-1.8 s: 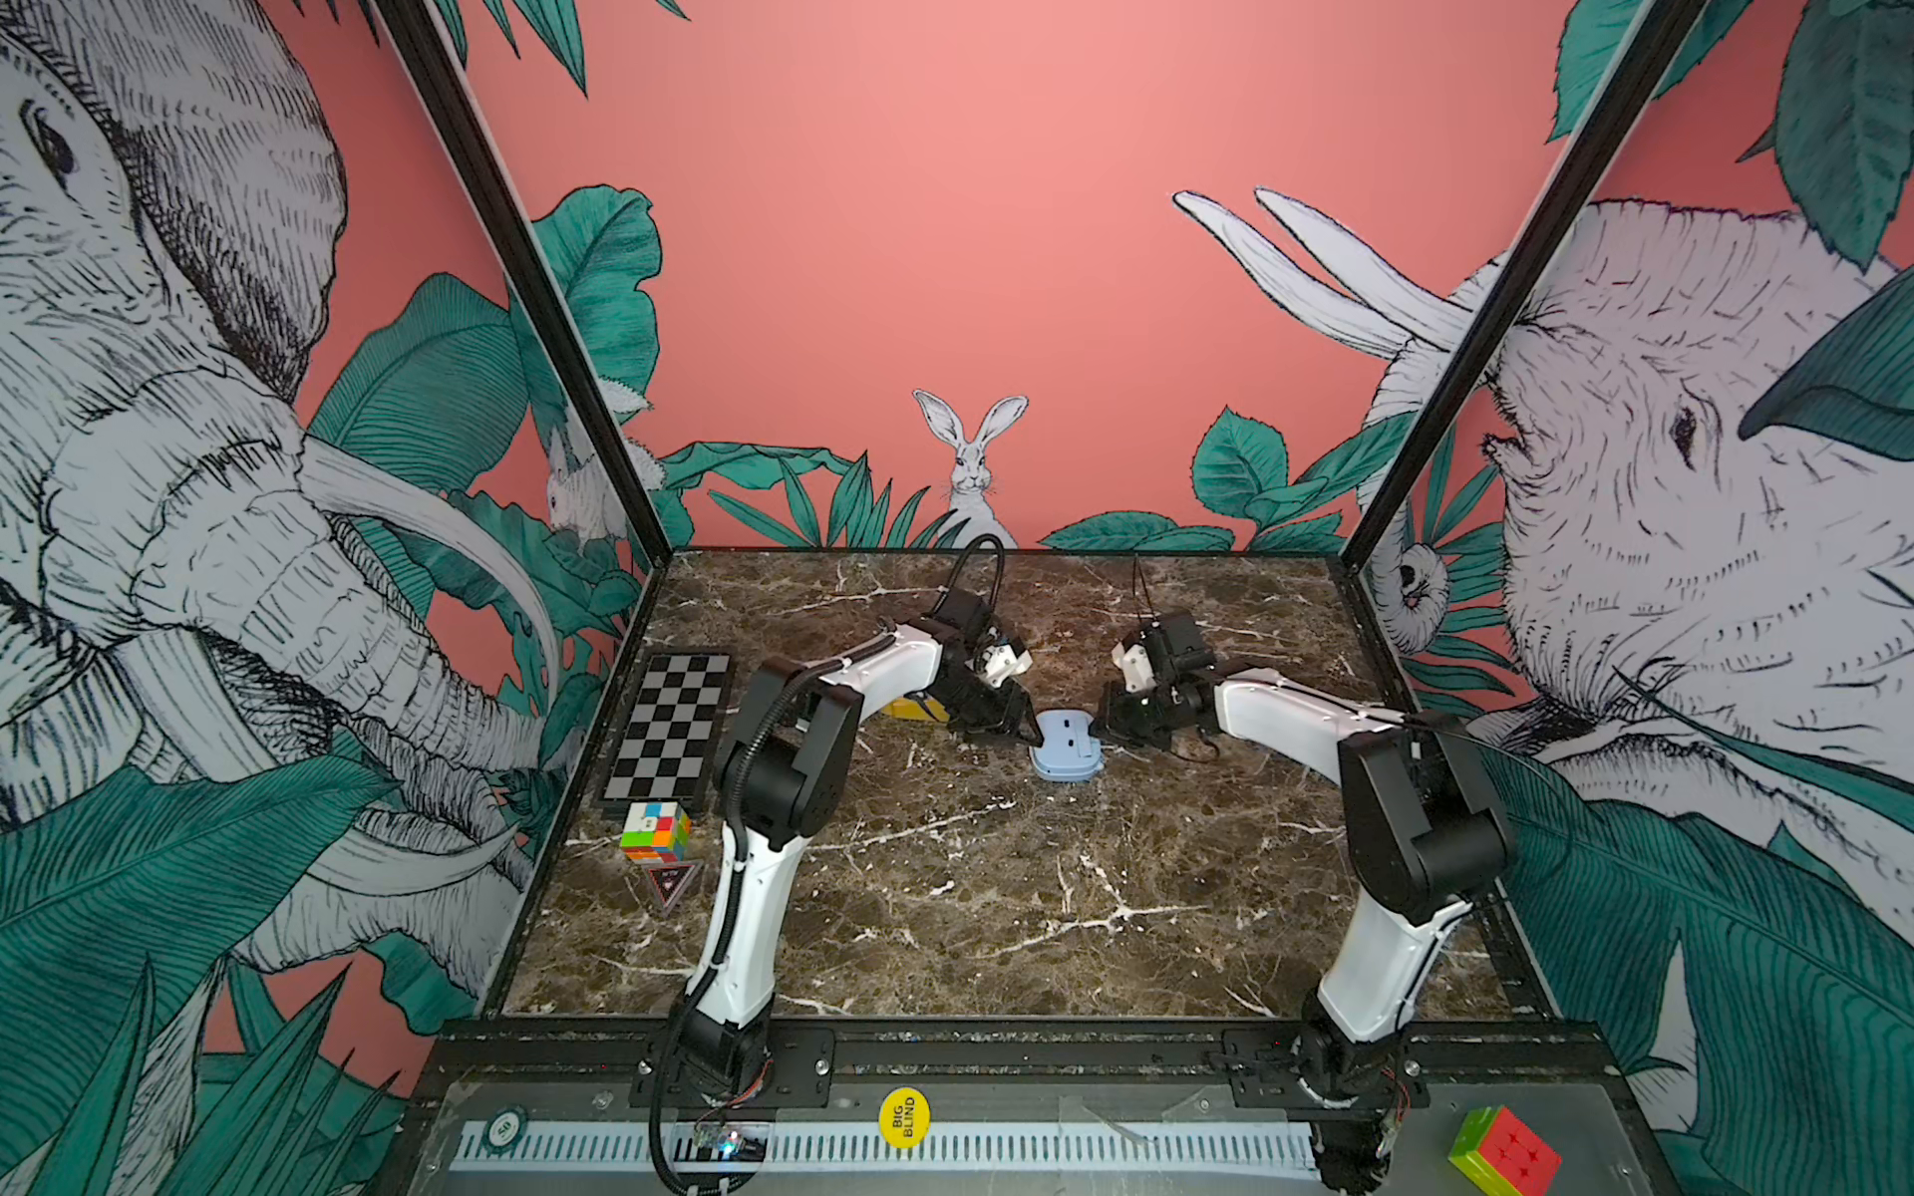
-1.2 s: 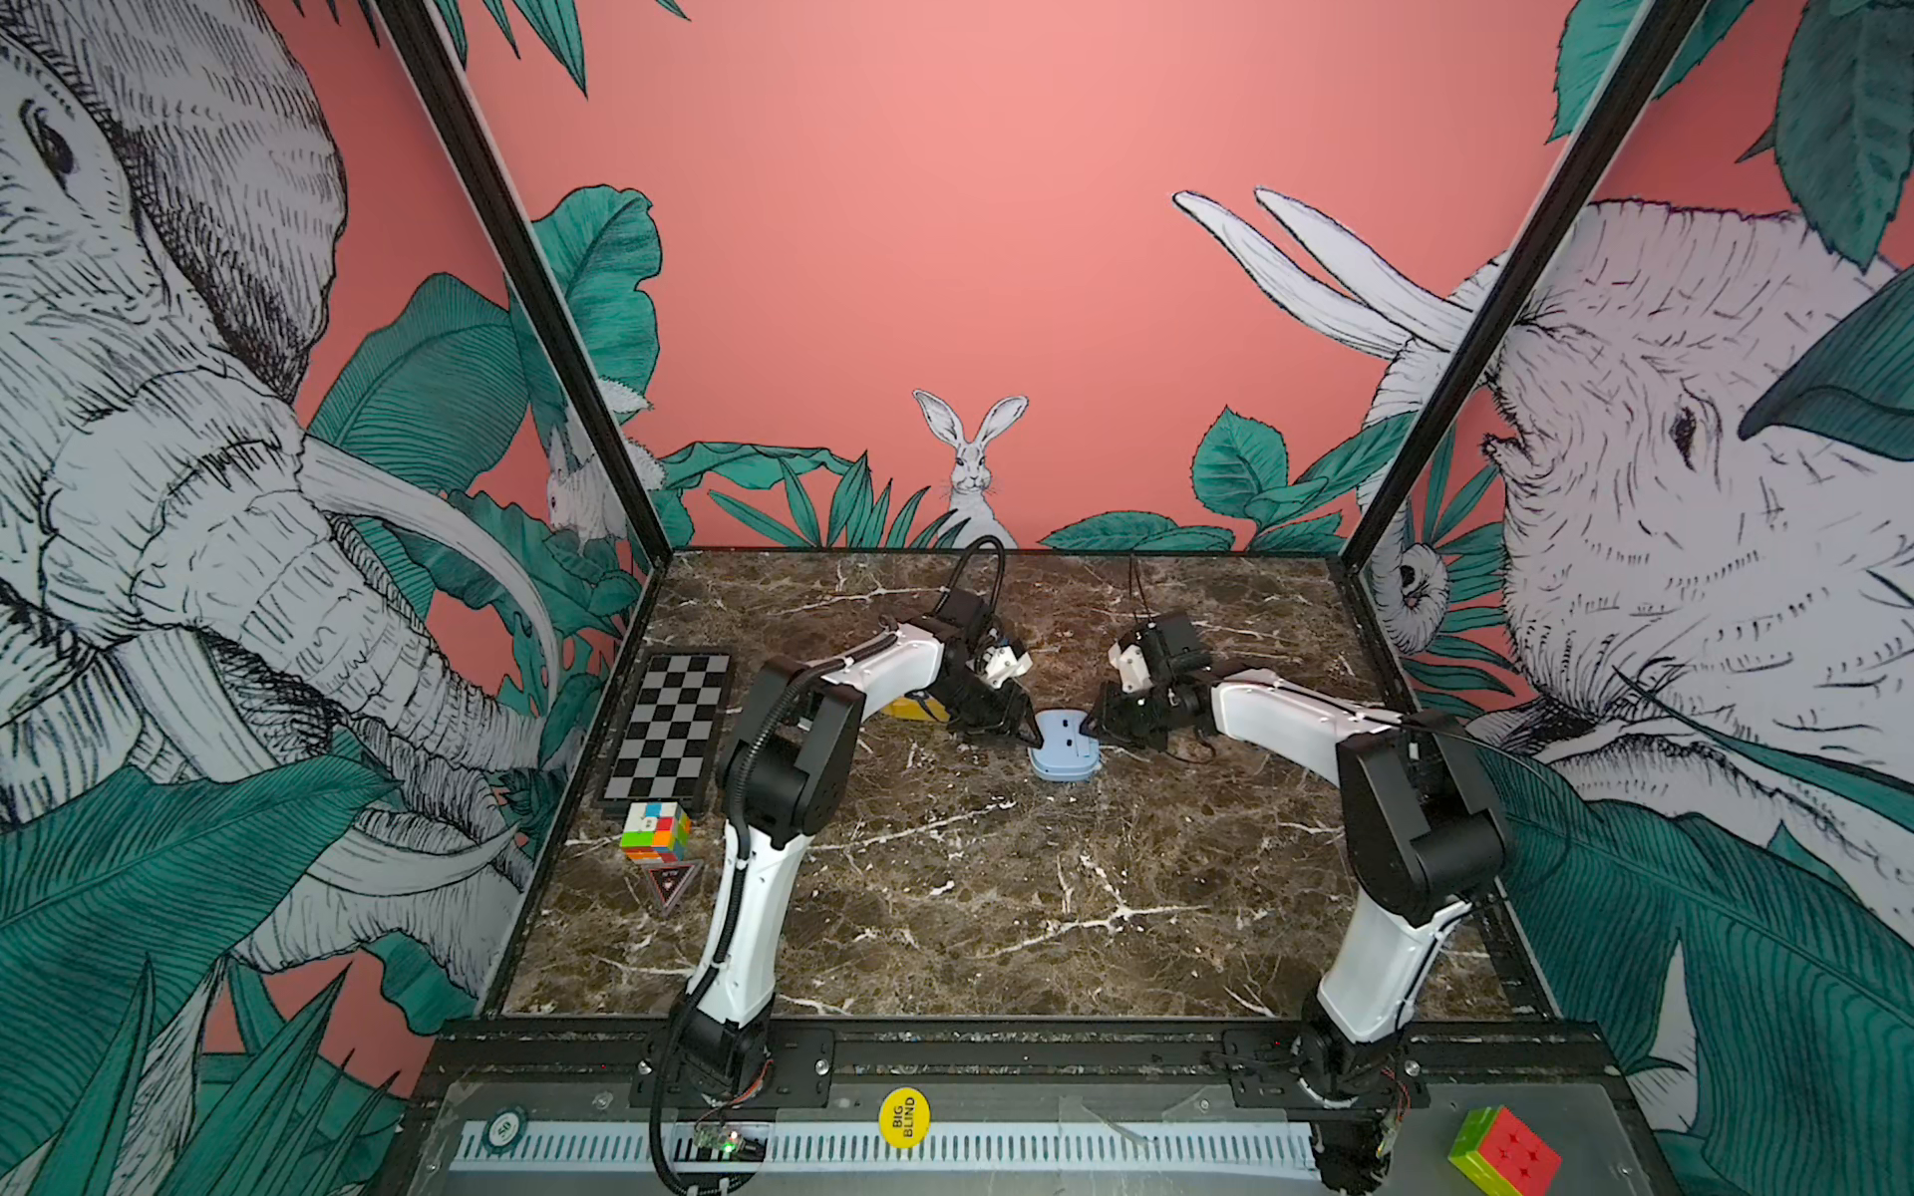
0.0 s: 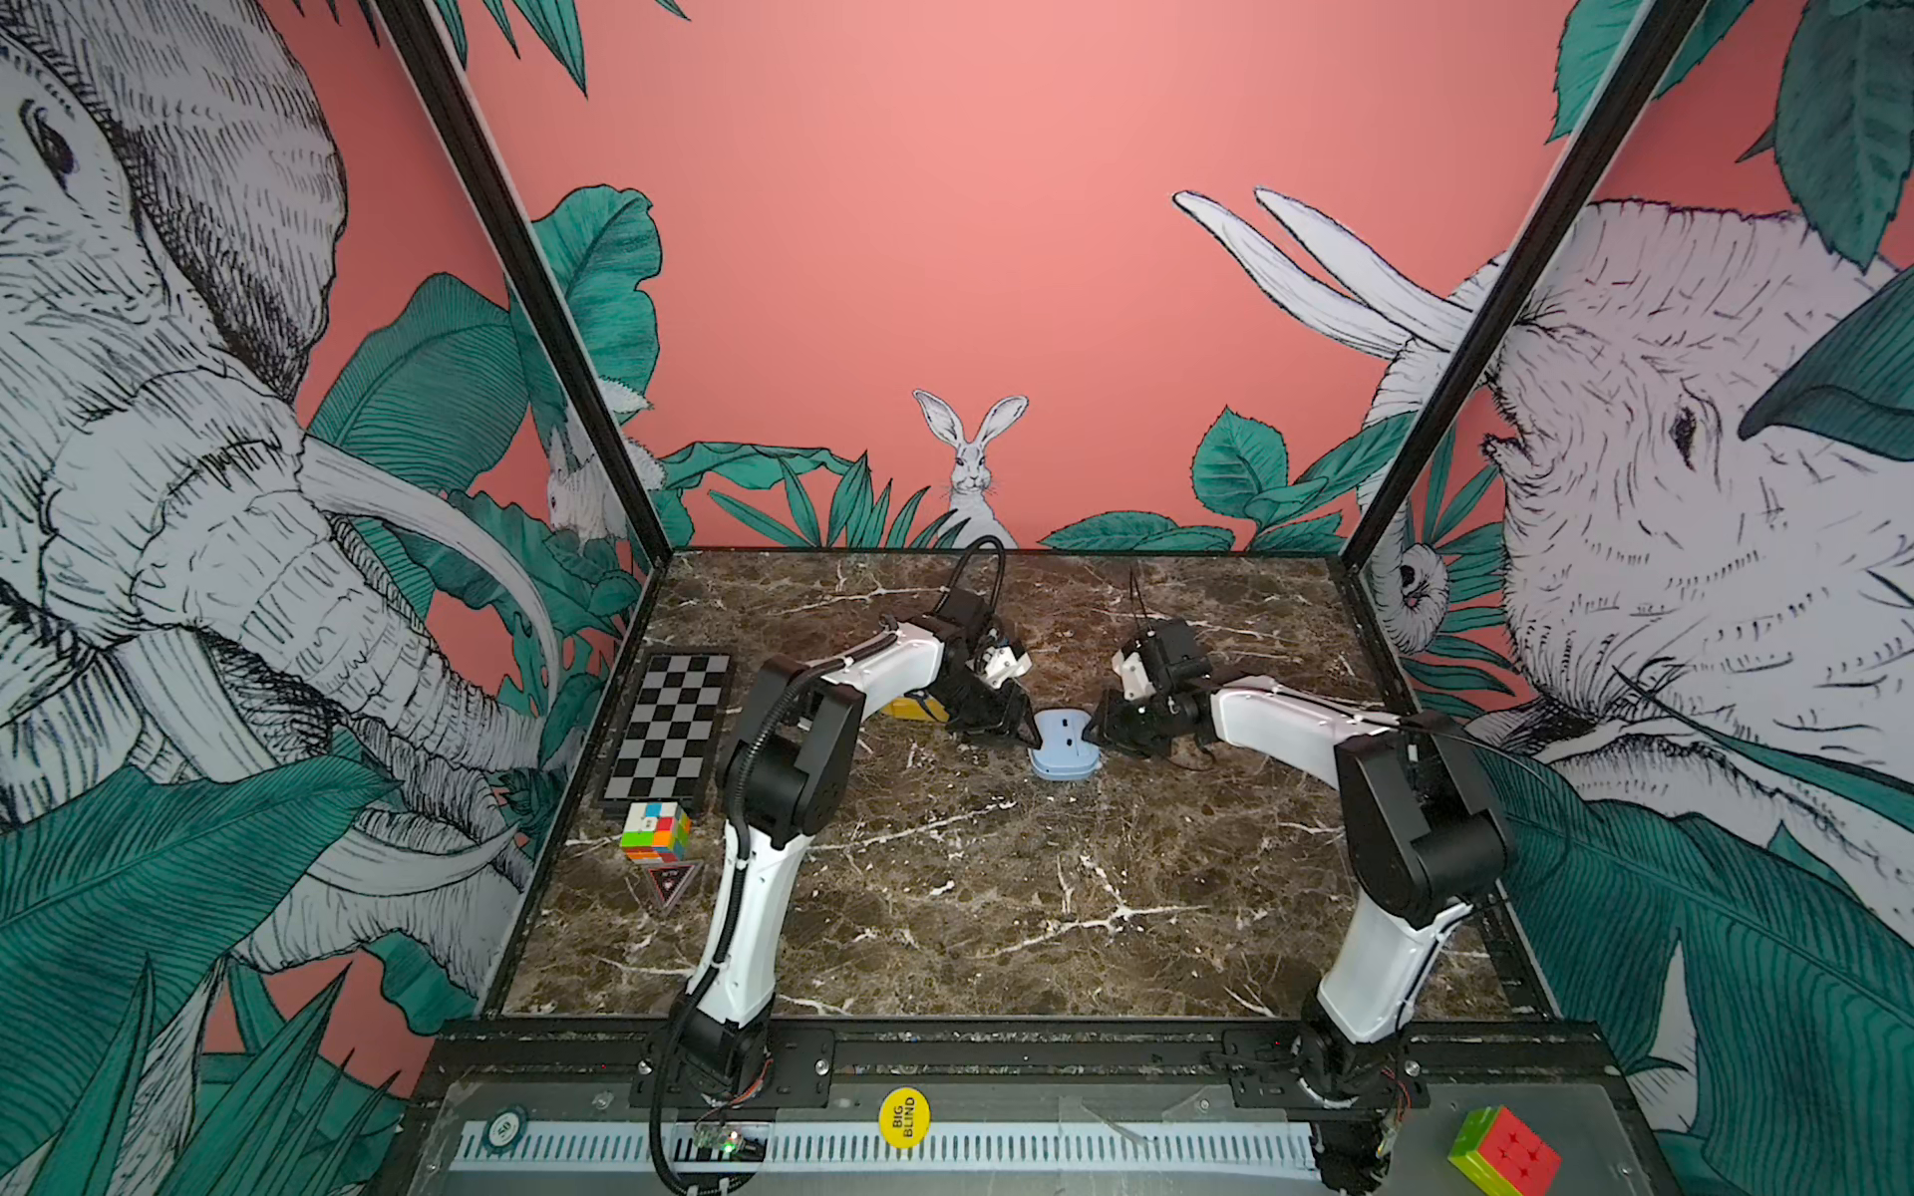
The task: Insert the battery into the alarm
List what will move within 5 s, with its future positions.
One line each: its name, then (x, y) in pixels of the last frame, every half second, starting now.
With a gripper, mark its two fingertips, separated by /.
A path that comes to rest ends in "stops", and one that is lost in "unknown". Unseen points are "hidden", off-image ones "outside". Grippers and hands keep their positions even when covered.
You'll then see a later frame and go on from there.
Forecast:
robot's left gripper: (1016, 746)/(1040, 744) (1016, 747)/(1040, 745) (1015, 747)/(1040, 745) (1014, 747)/(1039, 746) (1014, 747)/(1038, 746) (1014, 747)/(1038, 746) (1017, 730)/(1042, 729) (968, 679)/(993, 676) (968, 690)/(993, 688) (963, 691)/(992, 686) (962, 684)/(996, 666)
robot's right gripper: (1082, 735)/(1096, 741) (1081, 734)/(1089, 737) (1079, 733)/(1092, 738) (1080, 730)/(1098, 736) (1080, 732)/(1090, 735) (1083, 730)/(1100, 735) (1076, 710)/(1129, 717) (1037, 761)/(1103, 759) (1026, 756)/(1091, 753) (1026, 753)/(1084, 751) (1020, 731)/(1073, 731)

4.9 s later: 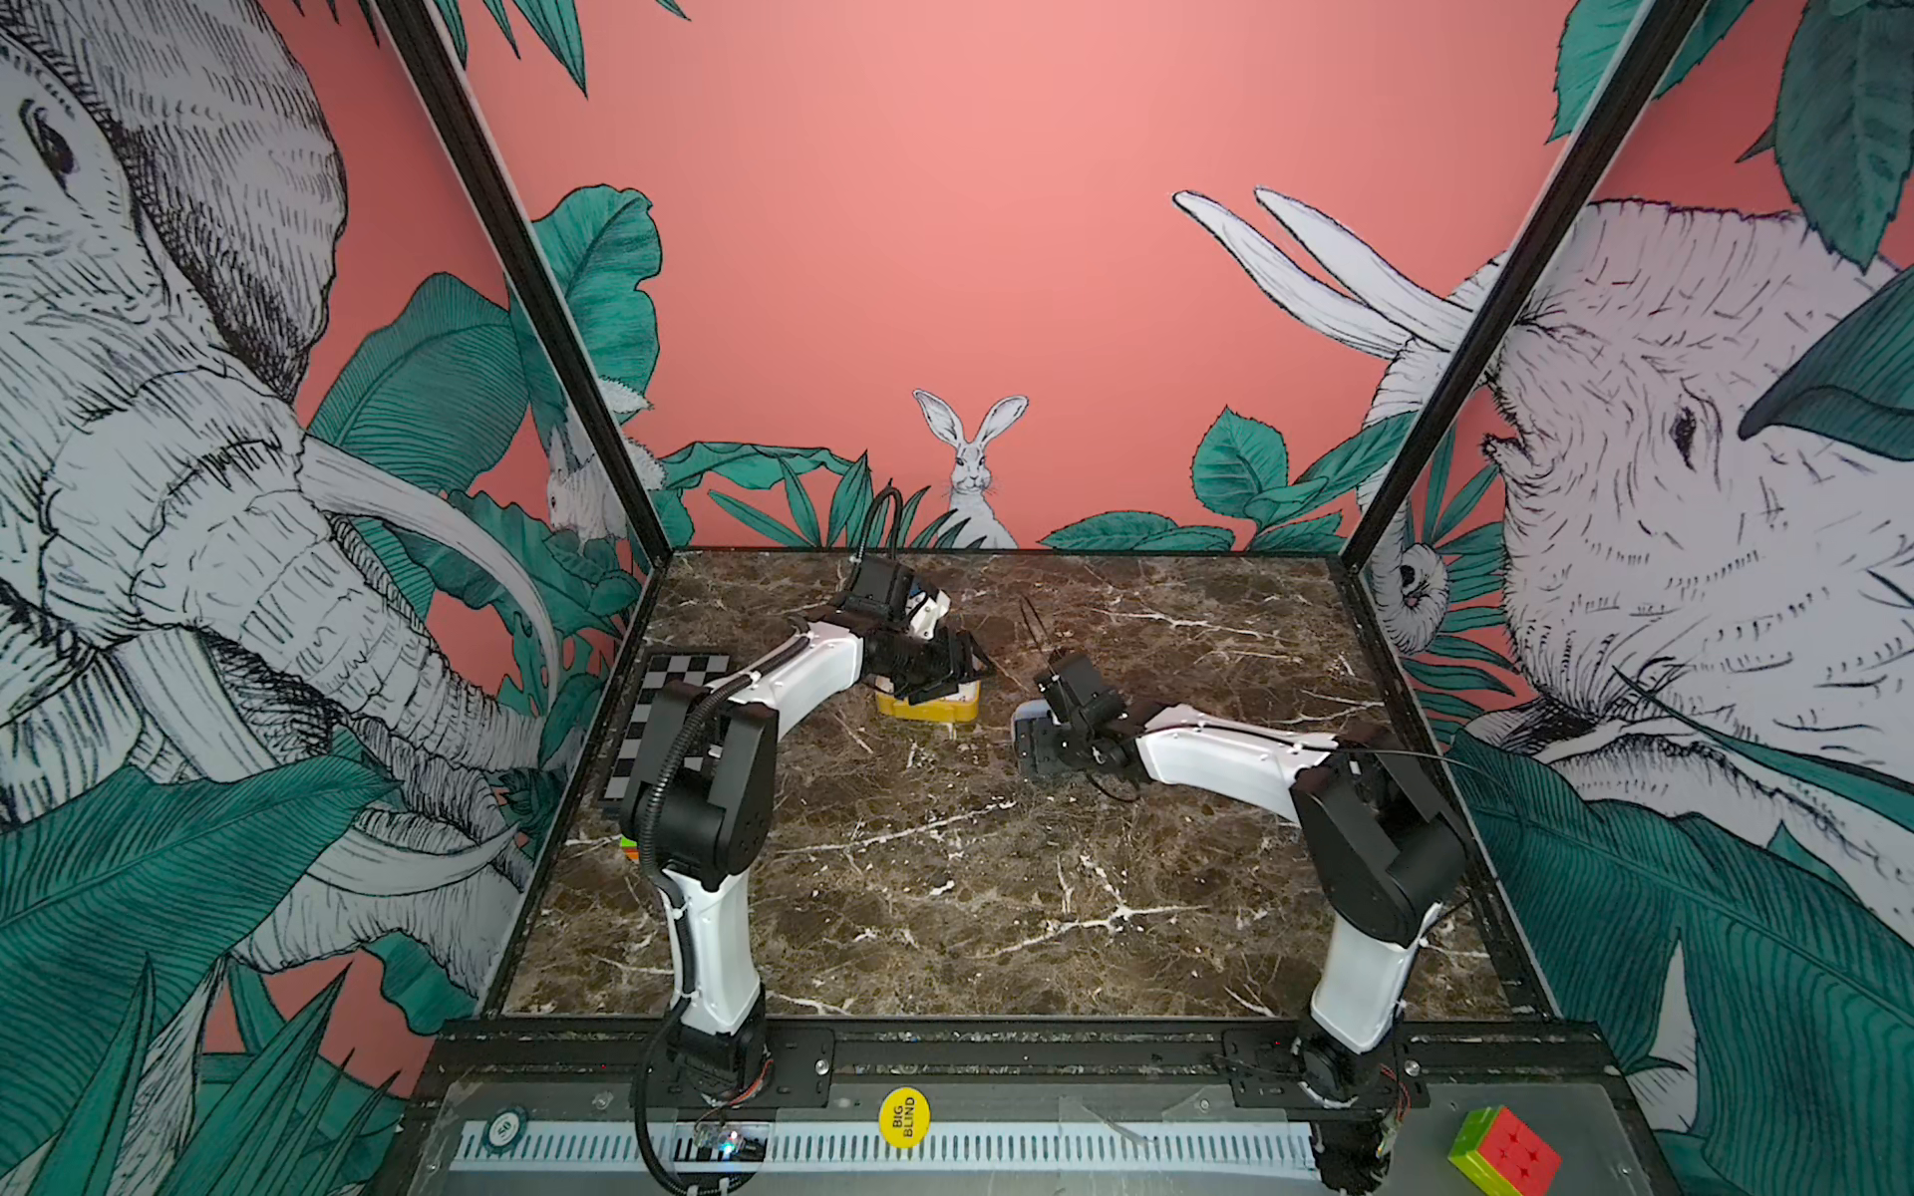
light blue alarm clock: (1044, 736) (1029, 718) (1014, 700) (1011, 692) (1007, 692) (999, 696) (989, 701) (992, 698) (1018, 712) stops
robot's left gripper: (961, 687)/(994, 671) (969, 682)/(1004, 657) (986, 679)/(1012, 657) (991, 675)/(1006, 661) (990, 675)/(1004, 660) (982, 687)/(998, 672) (980, 693)/(996, 677) (975, 687)/(997, 665) (954, 651)/(992, 620) (960, 702)/(1007, 673) (944, 714)/(993, 689)
robot's right gripper: (1020, 746)/(1075, 743) (1008, 697)/(1054, 703) (993, 697)/(1035, 706) (991, 691)/(1032, 701) (1009, 738)/(1061, 726) (987, 736)/(1026, 689) (989, 738)/(1013, 703) (996, 720)/(1008, 703) (1012, 710)/(1038, 686) (1060, 713)/(1108, 695) (1008, 733)/(1066, 717)

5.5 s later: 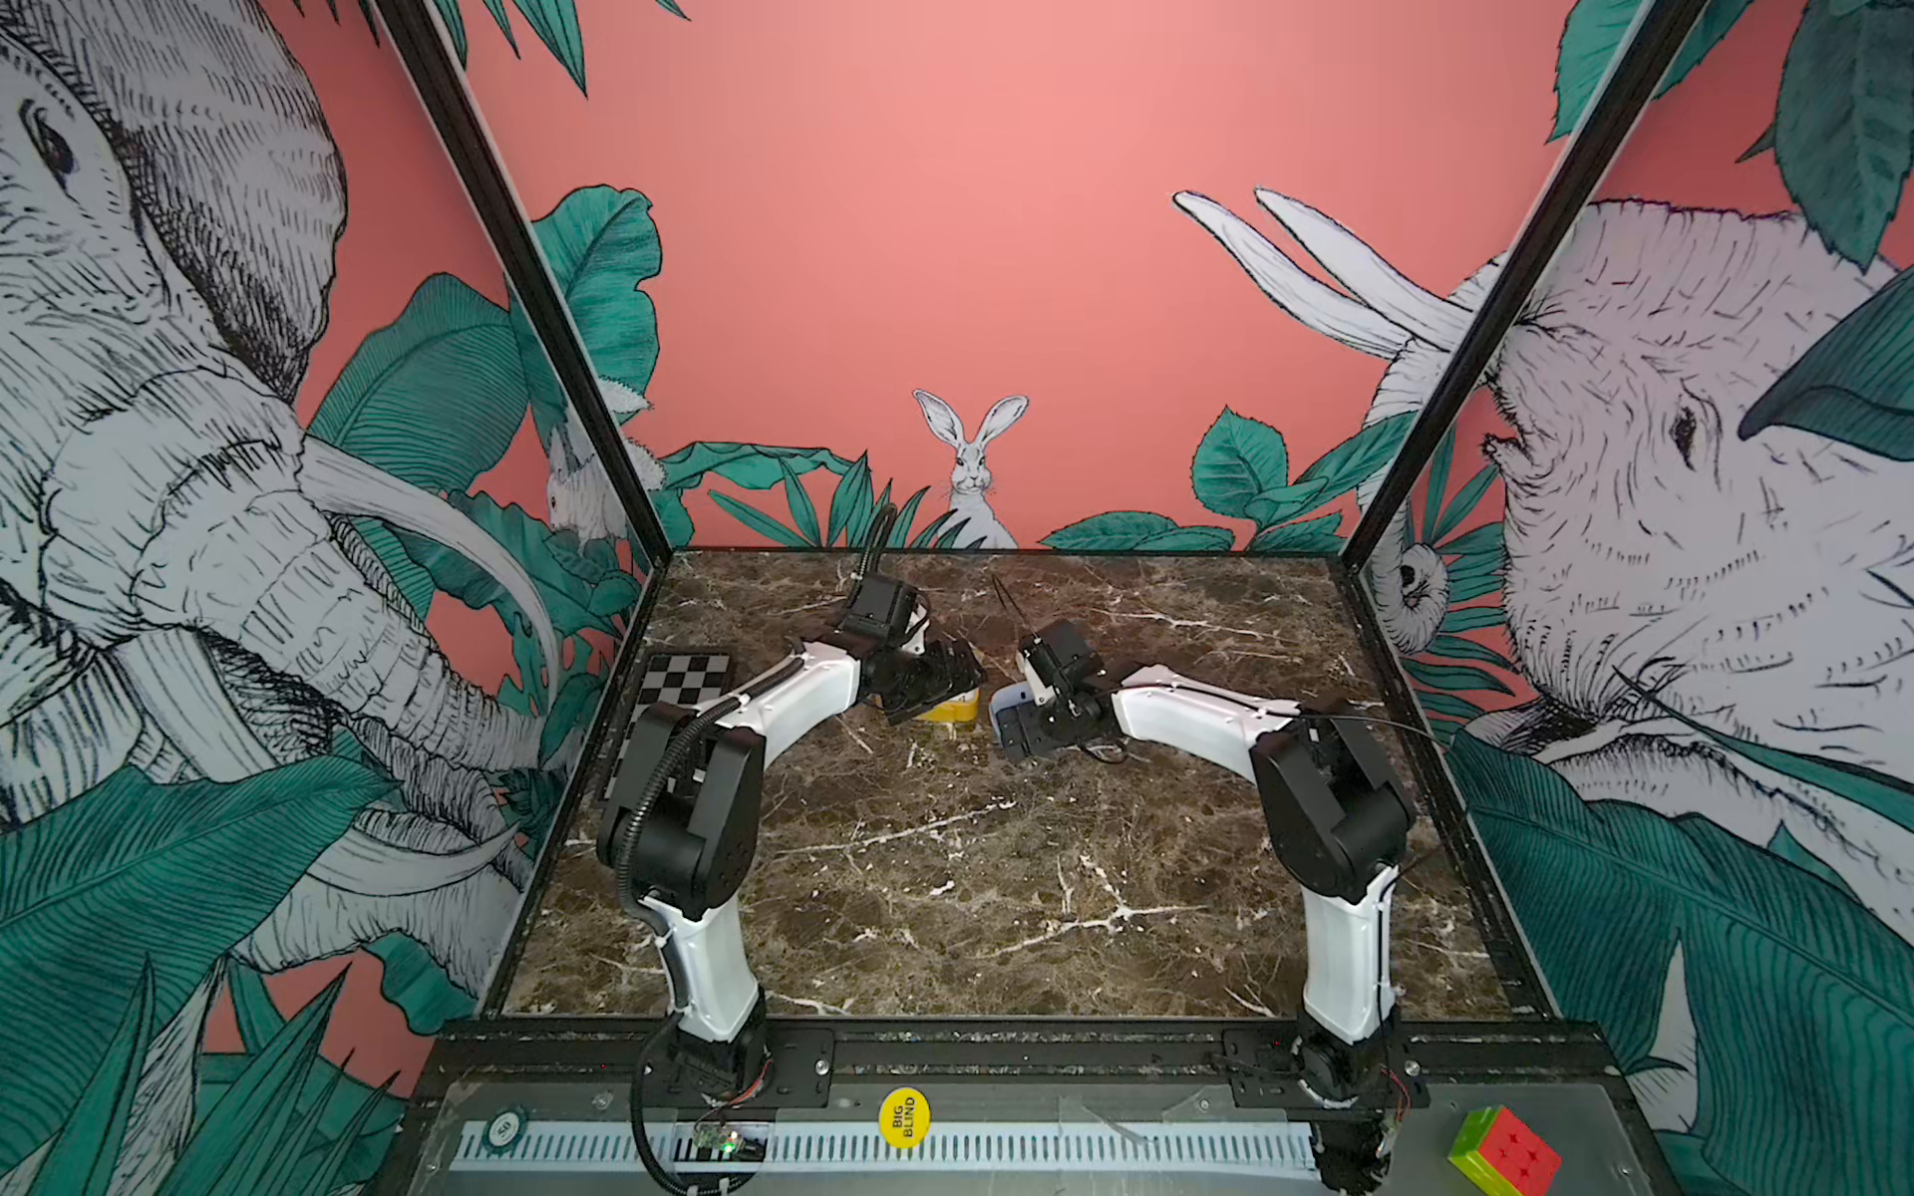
robot's left gripper: (935, 703)/(985, 678) (940, 701)/(989, 672) (955, 702)/(997, 672) (973, 693)/(1008, 663) (989, 679)/(1009, 660) (991, 677)/(1007, 662) (991, 678)/(1006, 663) (991, 679)/(1006, 662) (992, 686)/(1007, 668) (991, 684)/(1008, 664) (950, 652)/(994, 612)
robot's right gripper: (1004, 740)/(1063, 725) (1001, 733)/(1052, 719) (1004, 731)/(1054, 725) (997, 700)/(1038, 709) (989, 691)/(1026, 704) (990, 688)/(1028, 703) (1014, 734)/(1062, 733) (993, 754)/(1030, 700) (998, 719)/(1026, 682) (1001, 712)/(1016, 692) (1011, 723)/(1029, 706)

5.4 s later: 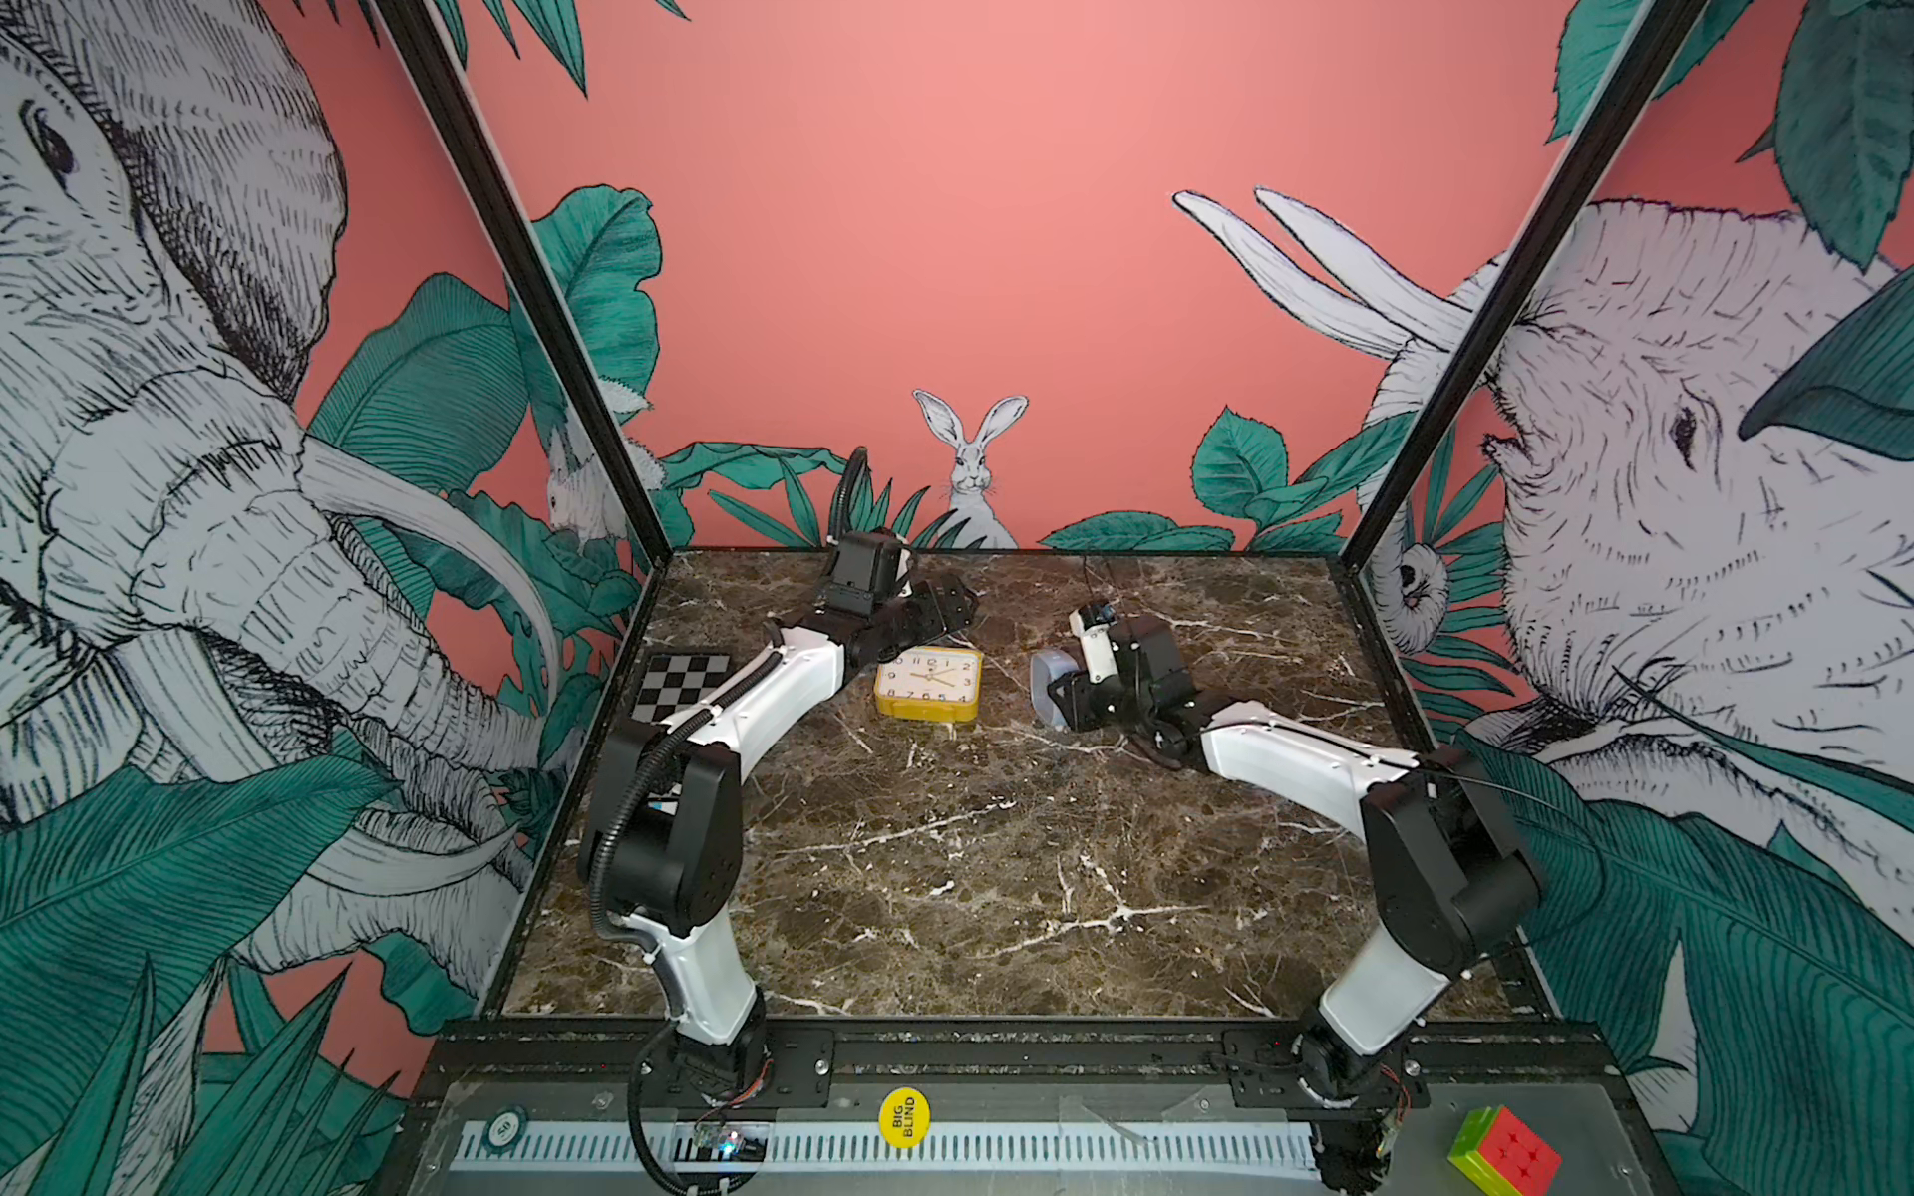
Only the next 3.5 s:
robot's left gripper: (920, 626)/(973, 601) (922, 634)/(977, 620) (926, 649)/(981, 637) (925, 651)/(980, 639) (901, 658)/(958, 648) (734, 679)/(807, 674) (735, 739)/(804, 739) (746, 707)/(815, 712)
robot's right gripper: (1046, 690)/(1066, 686) (1037, 686)/(1052, 693) (1030, 667)/(1050, 683) (1032, 680)/(1053, 698) (1044, 680)/(1076, 700) (1197, 656)/(1268, 664) (1233, 746)/(1305, 745) (1234, 713)/(1305, 716)

